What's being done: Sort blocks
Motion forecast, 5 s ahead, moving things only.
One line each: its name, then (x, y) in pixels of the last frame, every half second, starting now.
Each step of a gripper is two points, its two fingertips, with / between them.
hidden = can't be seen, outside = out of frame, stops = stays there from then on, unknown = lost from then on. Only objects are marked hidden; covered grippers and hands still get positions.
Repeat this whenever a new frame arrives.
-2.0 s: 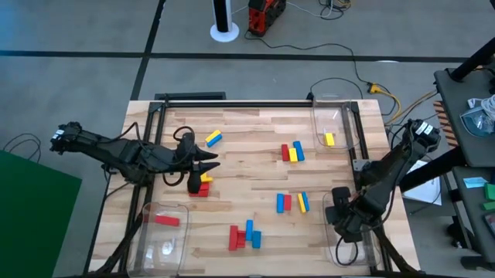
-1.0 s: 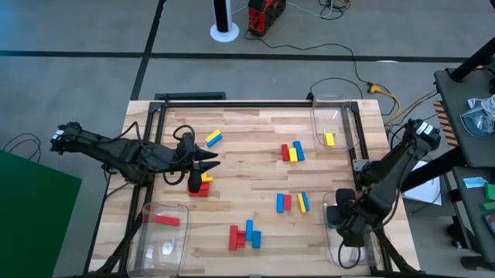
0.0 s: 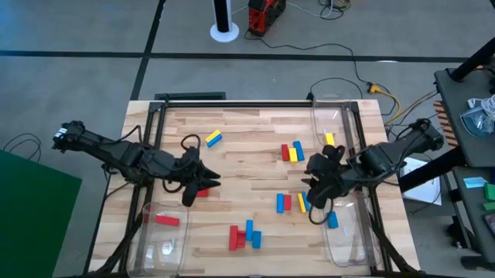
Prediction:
left gripper: (220, 176)/(221, 184) (217, 192)/(213, 198) (221, 208)/(212, 212) (228, 220)/(218, 222) (233, 228)/(222, 229) (236, 232)/(225, 234) (236, 235)/(225, 236) stops
right gripper: (301, 180)/(304, 172) (300, 169)/(304, 161) (300, 164)/(304, 157) (302, 159)/(305, 152) stops

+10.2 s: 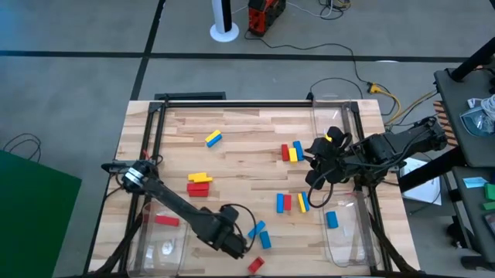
long red block: hidden hidden (157, 239) (162, 237) (167, 232) stops
left gripper: (231, 235)/(223, 234) (201, 234)/(195, 237) (164, 235)/(163, 243) (161, 233)/(162, 242) (164, 227)/(165, 237) (174, 215)/(174, 225) (199, 193)/(200, 202) (224, 164)/(226, 170) (212, 131)/(213, 136) (200, 112)/(202, 116) (192, 106)/(195, 109)
right gripper: (302, 157)/(305, 150) (302, 156)/(305, 150) (302, 155)/(304, 149) (302, 152)/(305, 146) (302, 151)/(305, 146) (300, 151)/(302, 146) (290, 149)/(292, 142) (273, 145)/(277, 136) (245, 144)/(249, 135) (219, 151)/(221, 141) (207, 163)/(208, 152)

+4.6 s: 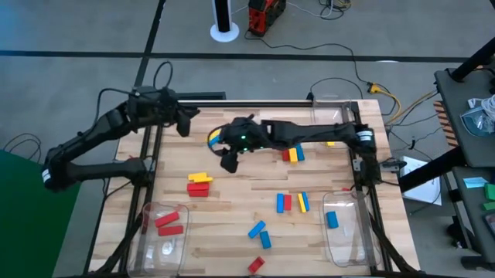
thin yellow block: (203, 179) (203, 179) (203, 179) (203, 179) (203, 179) (203, 179) (203, 179) (203, 176) (211, 151) (229, 122) (272, 106)
left gripper: (198, 108)/(200, 112) (191, 105)/(194, 109) (188, 105)/(191, 108) (188, 105)/(191, 108) (188, 105)/(191, 108) (188, 105)/(191, 108) (188, 105)/(191, 108) (188, 105)/(191, 108) (186, 100)/(189, 103) (186, 96)/(188, 100) (189, 96)/(191, 100)
right gripper: (214, 153)/(215, 142) (205, 165)/(206, 154) (205, 176)/(205, 165) (207, 183)/(207, 173) (207, 184)/(207, 175) (207, 183)/(207, 176) (208, 182)/(208, 177) (210, 178)/(210, 173) (216, 154)/(216, 149) (233, 126)/(234, 121) (273, 111)/(277, 107)

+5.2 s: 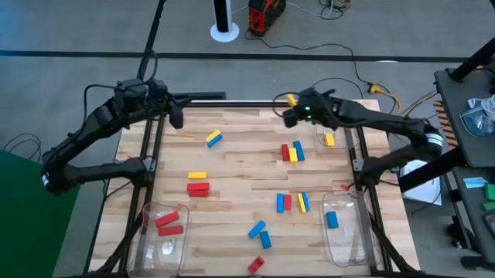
thin yellow block: (292, 101) (318, 103) hidden hidden (319, 117) (318, 123) (317, 127) stops
left gripper: (191, 97)/(193, 100) (192, 97)/(193, 100) (190, 95)/(192, 99) (190, 94)/(191, 98) (189, 94)/(191, 98) (189, 94)/(191, 98) (195, 108)/(196, 112) (203, 132)/(205, 136) (212, 156)/(213, 160) (221, 199)/(219, 202) (238, 234)/(232, 236)
right gripper: (292, 106)/(297, 103) (315, 106)/(321, 107) (320, 110)/(326, 111) (320, 112)/(325, 113) (317, 115)/(323, 115) (315, 117)/(323, 117) (312, 121)/(321, 120) (308, 129)/(315, 126) (305, 137)/(309, 133) (302, 149)/(305, 145) (303, 165)/(305, 162)

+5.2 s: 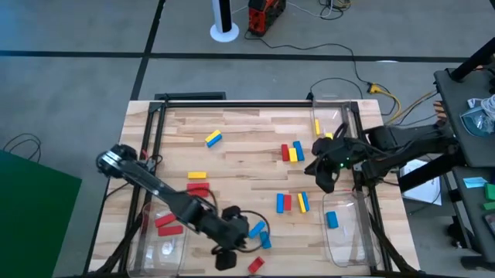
short red block: (255, 265) (255, 265) (255, 265) (255, 265) (255, 265) (255, 265) (255, 265) (255, 264) (254, 262) (251, 258) (247, 253)
left gripper: (247, 242)/(240, 244) (251, 250)/(242, 248) (254, 257)/(245, 253) (258, 264)/(247, 258) (259, 265)/(249, 258) (260, 266)/(249, 257) (259, 266)/(249, 258) (259, 267)/(250, 260) (257, 265)/(250, 259) (255, 260)/(247, 254) (252, 254)/(244, 249)

